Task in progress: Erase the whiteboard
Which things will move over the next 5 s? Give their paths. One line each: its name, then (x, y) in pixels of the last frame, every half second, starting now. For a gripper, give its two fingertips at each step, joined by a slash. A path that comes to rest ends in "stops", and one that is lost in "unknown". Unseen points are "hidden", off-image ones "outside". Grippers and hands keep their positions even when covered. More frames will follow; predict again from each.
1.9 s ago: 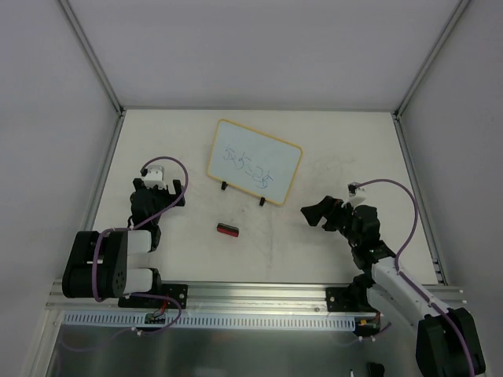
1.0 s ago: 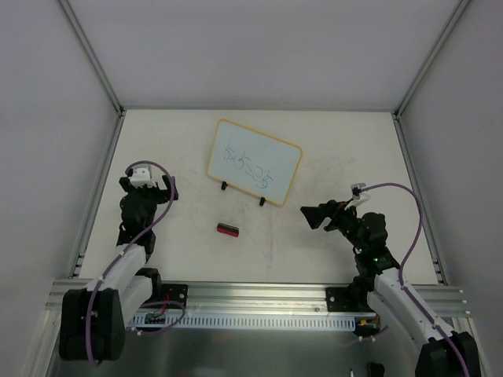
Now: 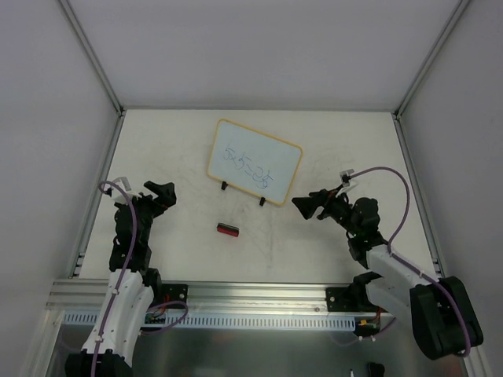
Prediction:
left gripper: (145, 184)/(172, 184) (158, 177)/(184, 186) (175, 174)/(199, 192) (195, 178)/(215, 204) (212, 182)/(225, 213) (231, 196)/(226, 229) (239, 199)/(235, 233) (244, 200)/(244, 235) (247, 201)/(247, 236) (246, 192)/(247, 225) (233, 187)/(230, 220)
right gripper: (292, 200)/(317, 218) (285, 192)/(309, 208) (281, 185)/(302, 199) (284, 182)/(294, 191) (284, 181)/(287, 185) stops

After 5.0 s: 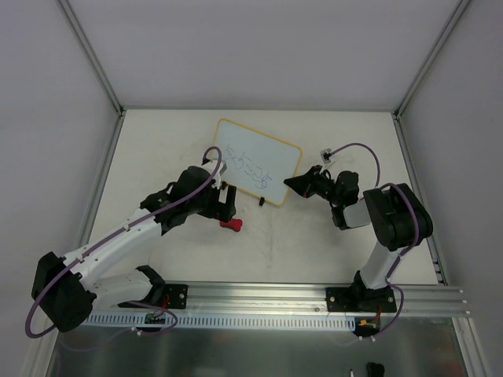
red and black eraser: (231, 224) (231, 224) (231, 224) (231, 224) (230, 222) hidden (229, 219) (228, 216) (225, 213) (192, 204) (185, 218)
left gripper: (233, 187)/(230, 220) (244, 196)/(235, 228) (250, 212)/(237, 235) (251, 230)/(235, 241) (249, 226)/(234, 237) (251, 220)/(236, 232) (252, 213)/(237, 226) (252, 202)/(237, 220) (246, 191)/(236, 214) (195, 173)/(200, 199) (178, 215)/(191, 211)

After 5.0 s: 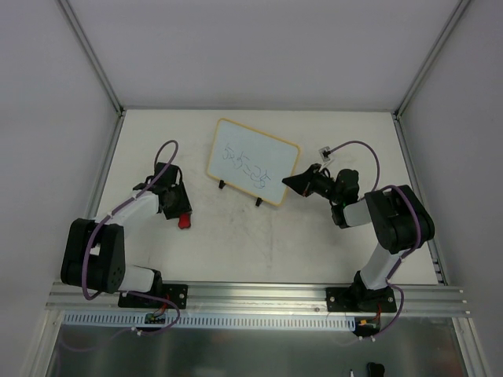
red and black eraser: (185, 218) (186, 222) (186, 222) (186, 222) (186, 222) (186, 222) (186, 222) (190, 204) (207, 166) (216, 153) (217, 154)
left gripper: (178, 215)/(191, 211) (178, 219)/(193, 215) (176, 221)/(193, 216) (174, 222)/(193, 215) (174, 223)/(196, 216) (175, 224)/(196, 218) (177, 221)/(194, 217) (183, 203)/(197, 201) (204, 160)/(208, 169) (215, 148)/(216, 159) (217, 149)/(217, 161)

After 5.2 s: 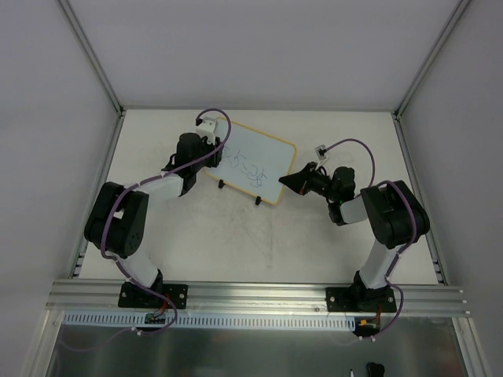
red and black eraser: (218, 155) (220, 155) (231, 159) (254, 172) (271, 182) (268, 181) (256, 176) (260, 177) (271, 179) (267, 174) (251, 161)
yellow-framed whiteboard: (250, 161) (250, 161) (251, 160) (252, 159) (253, 159) (253, 158) (255, 156) stops
left gripper: (218, 149)/(217, 161) (220, 149)/(218, 161) (232, 154)/(228, 166) (256, 166)/(251, 178) (272, 177)/(267, 188) (270, 175)/(264, 186) (257, 170)/(253, 181) (261, 171)/(256, 182) (271, 173)/(267, 185) (268, 167)/(264, 179) (252, 155)/(248, 167)

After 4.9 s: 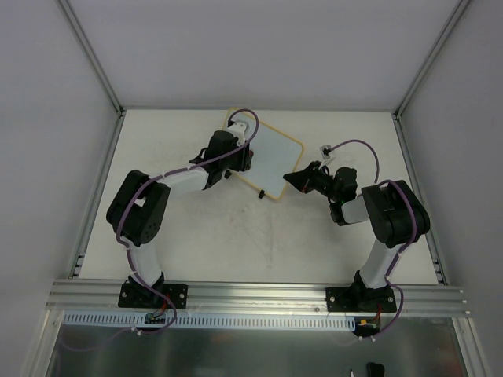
red and black eraser: (248, 160) (265, 168) (269, 169) (250, 149) (228, 142) (227, 143) (244, 151) (250, 148) (225, 127) (229, 127) (236, 131)
left gripper: (249, 154)/(246, 166) (266, 162)/(261, 173) (269, 163)/(265, 174) (249, 143)/(247, 155) (227, 137)/(226, 149) (225, 137)/(225, 149) (242, 145)/(241, 157) (248, 142)/(247, 154) (222, 122)/(223, 133) (227, 122)/(227, 133) (234, 125)/(234, 136)

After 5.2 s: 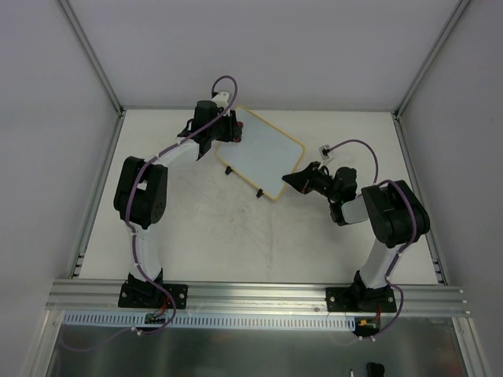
red and black eraser: (238, 132) (254, 140) (253, 140) (242, 132) (243, 141) (256, 157) (269, 167) (278, 177) (249, 141) (240, 120) (240, 112)
left gripper: (237, 126)/(236, 137) (252, 134)/(251, 145) (252, 133)/(250, 145) (240, 125)/(239, 137) (242, 135)/(240, 147) (256, 151)/(252, 163) (268, 161)/(265, 172) (277, 171)/(275, 183) (246, 135)/(247, 146) (237, 114)/(238, 125) (237, 107)/(238, 118)

